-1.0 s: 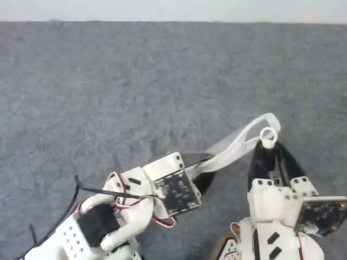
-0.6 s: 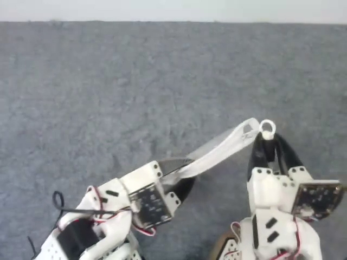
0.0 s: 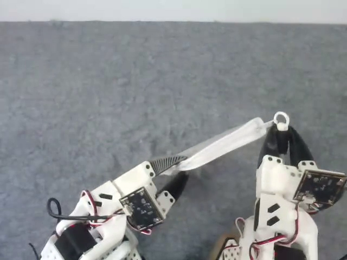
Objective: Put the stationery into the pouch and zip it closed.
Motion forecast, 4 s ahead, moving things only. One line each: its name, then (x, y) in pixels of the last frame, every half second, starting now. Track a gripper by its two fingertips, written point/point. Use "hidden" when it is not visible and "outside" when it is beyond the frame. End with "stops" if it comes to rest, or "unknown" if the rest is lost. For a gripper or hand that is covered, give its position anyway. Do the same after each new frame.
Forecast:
translucent white zipper pouch: (214, 147) (166, 136) (127, 126) stops
left gripper: (188, 157)/(189, 170) (124, 128)/(149, 134) (72, 106)/(109, 106) (72, 120)/(78, 119) (89, 146)/(94, 146) (98, 161)/(103, 161) (98, 165)/(103, 164) stops
right gripper: (275, 123)/(288, 126) (264, 134)/(285, 134) (254, 143)/(276, 142) (247, 153)/(252, 154) (247, 173)/(251, 173) (252, 182)/(257, 183) (256, 183)/(260, 184) stops

